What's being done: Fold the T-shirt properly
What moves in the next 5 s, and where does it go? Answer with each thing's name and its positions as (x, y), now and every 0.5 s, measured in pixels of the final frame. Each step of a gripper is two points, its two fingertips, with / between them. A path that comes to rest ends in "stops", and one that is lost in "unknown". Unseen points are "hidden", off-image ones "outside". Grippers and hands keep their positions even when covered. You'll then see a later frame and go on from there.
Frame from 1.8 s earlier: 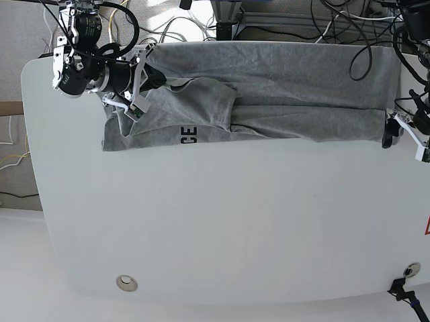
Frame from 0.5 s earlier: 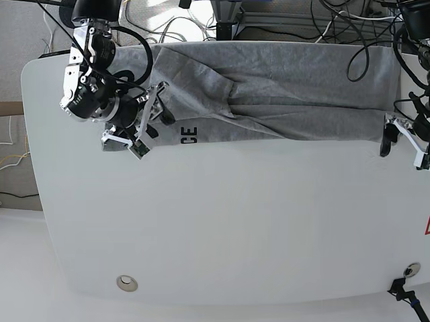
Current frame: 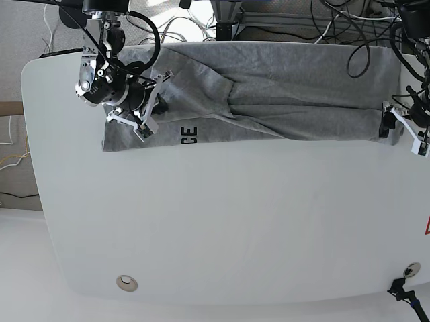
grey T-shirt with black lettering: (251, 93) (251, 93) (251, 93) (251, 93) (252, 93) (252, 92) (253, 92) (259, 91) (259, 91) (258, 92) (253, 107)
robot's left gripper: (415, 151)/(383, 142) (400, 151)/(380, 145) (401, 151)/(383, 147) (400, 147)/(384, 143) (393, 157)/(392, 157) (394, 135)/(393, 135) (403, 122)/(402, 121) (400, 113)/(400, 113) (429, 142)/(398, 126) (398, 103)/(368, 88) (383, 124)/(354, 108)
robot's right gripper: (167, 113)/(167, 113) (167, 111)/(167, 111) (166, 112)/(166, 112) (166, 112)/(166, 112) (167, 113)/(167, 113) (166, 112)/(166, 112) (167, 112)/(167, 112) (167, 112)/(167, 112) (179, 123)/(178, 124) (186, 92)/(186, 92) (178, 106)/(178, 106)

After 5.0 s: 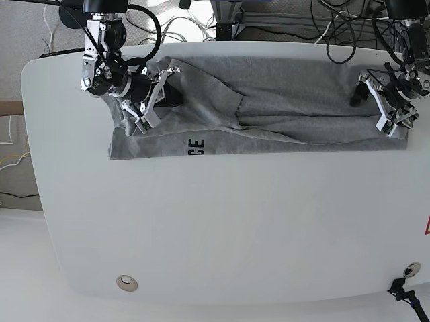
grey T-shirt with black lettering: (253, 107) (252, 110) (252, 112) (252, 112) (252, 112) (252, 113) (251, 114) (250, 114) (248, 114) (233, 113) (211, 113)
robot's left gripper: (383, 124)/(354, 108) (417, 136)/(386, 123) (416, 126)/(408, 124) (408, 115)/(390, 116) (401, 119)/(383, 120) (392, 126)/(375, 128) (385, 128)/(370, 130) (380, 132)/(374, 133) (376, 138)/(374, 138) (329, 132)/(327, 131) (270, 139)/(268, 138)

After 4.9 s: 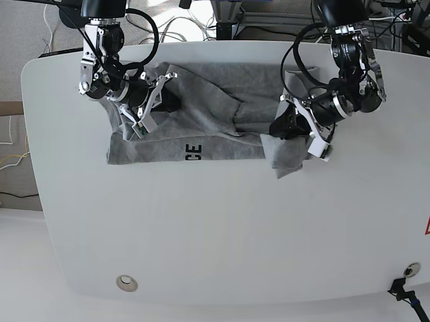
robot's left gripper: (277, 139)/(275, 138) (251, 135)/(249, 134) (241, 145)/(222, 128) (263, 151)/(249, 136) (270, 124)/(257, 110) (269, 112)/(255, 98) (236, 99)/(224, 84) (205, 112)/(195, 94) (257, 119)/(245, 103) (260, 114)/(250, 103) (257, 112)/(253, 108)

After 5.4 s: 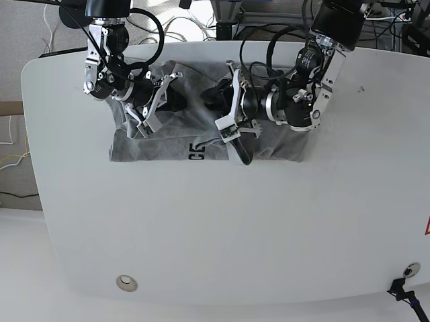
grey T-shirt with black lettering: (210, 111) (210, 112) (208, 112) (205, 113) (204, 113) (204, 113) (207, 114) (210, 116) (220, 118) (241, 117) (255, 118)
robot's left gripper: (206, 107)/(203, 101) (221, 131)/(218, 125) (289, 121)/(286, 116) (287, 119)/(283, 115) stops
robot's right gripper: (181, 109)/(181, 109) (182, 108)/(182, 108) (178, 112)/(178, 112) (176, 135)/(172, 137) (113, 143)/(83, 145) (131, 121)/(106, 119) (160, 122)/(136, 122) (160, 120)/(158, 120) (169, 138)/(166, 138) (237, 130)/(235, 131) (260, 132)/(258, 133)

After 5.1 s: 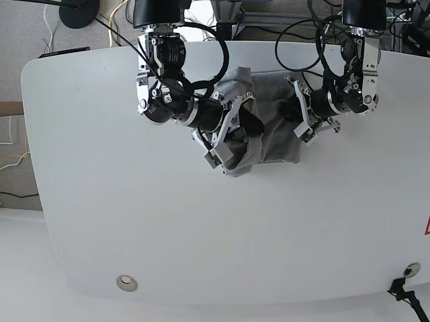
grey T-shirt with black lettering: (257, 119) (263, 120) (272, 122) (281, 129) (292, 132) (297, 134) (296, 137) (286, 146) (282, 155) (280, 157) (271, 155)
robot's left gripper: (286, 119)/(282, 115) (285, 119)/(281, 116) (305, 128)/(301, 124) (357, 155)/(352, 152) (358, 156)/(353, 153) (317, 136)/(312, 132) (302, 118)/(298, 115) (299, 155)/(295, 151) (323, 153)/(319, 149) (318, 124)/(314, 120) (321, 144)/(317, 140)
robot's right gripper: (260, 134)/(258, 135) (283, 134)/(279, 138) (304, 130)/(296, 135) (314, 144)/(299, 155) (344, 129)/(324, 153) (298, 177)/(279, 190) (270, 169)/(263, 172) (238, 143)/(237, 143) (247, 173)/(247, 173) (255, 180)/(255, 180) (232, 152)/(231, 152)

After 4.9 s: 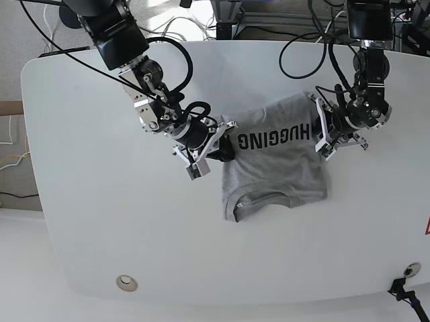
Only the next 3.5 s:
robot's left gripper: (318, 139)/(314, 135) (329, 154)/(324, 150) (346, 151)/(341, 148) (350, 95)/(344, 93) (349, 32)/(343, 31) (310, 2)/(306, 1) (288, 1)/(284, 1) (294, 7)/(290, 7)
robot's right gripper: (231, 161)/(230, 161) (234, 147)/(233, 148) (184, 150)/(183, 151) (147, 94)/(146, 94) (144, 19)/(144, 19) outside (159, 1)/(159, 1) (156, 3)/(156, 3)

